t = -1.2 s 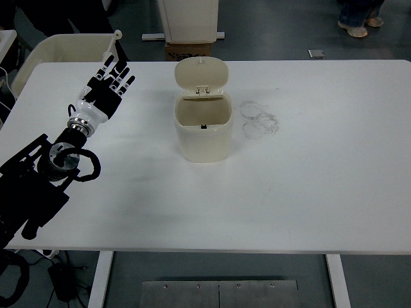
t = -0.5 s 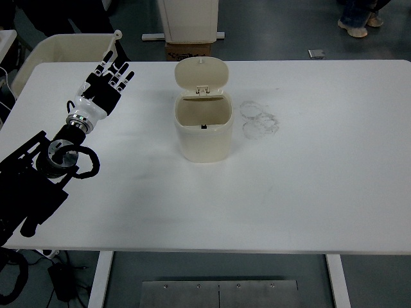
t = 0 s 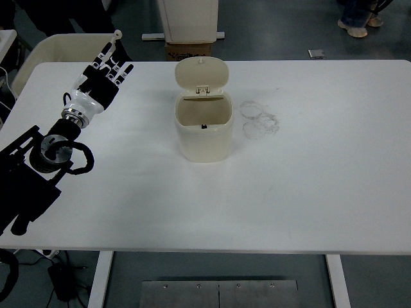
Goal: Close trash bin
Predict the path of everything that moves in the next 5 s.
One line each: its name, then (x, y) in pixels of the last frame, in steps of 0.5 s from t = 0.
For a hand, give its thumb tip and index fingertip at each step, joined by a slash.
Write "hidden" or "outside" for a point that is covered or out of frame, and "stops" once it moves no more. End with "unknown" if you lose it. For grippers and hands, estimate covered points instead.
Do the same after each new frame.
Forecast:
cream trash bin lid: (202, 74) (202, 74) (202, 74) (202, 74) (202, 74) (202, 74) (202, 75) (202, 83) (203, 96) (203, 104) (203, 107)
black and white robot hand: (122, 51)/(110, 43) (128, 43)/(116, 31) (151, 37)/(140, 13) (173, 44)/(167, 5) (184, 63)/(188, 14) (188, 73)/(201, 20) (187, 89)/(207, 36) (187, 114)/(214, 64) (186, 136)/(220, 88) (185, 152)/(222, 105) (183, 159)/(221, 113)

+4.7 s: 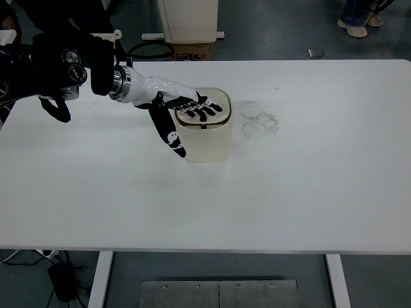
black and white robot hand: (184, 157)/(222, 110) (182, 161)/(220, 116) (182, 163)/(219, 118) (181, 156)/(218, 112) (184, 155)/(222, 110) (188, 158)/(227, 112) (193, 135)/(229, 86) (207, 64)/(226, 8) (187, 20)/(181, 1) (166, 31)/(151, 13) (149, 50)/(132, 38)

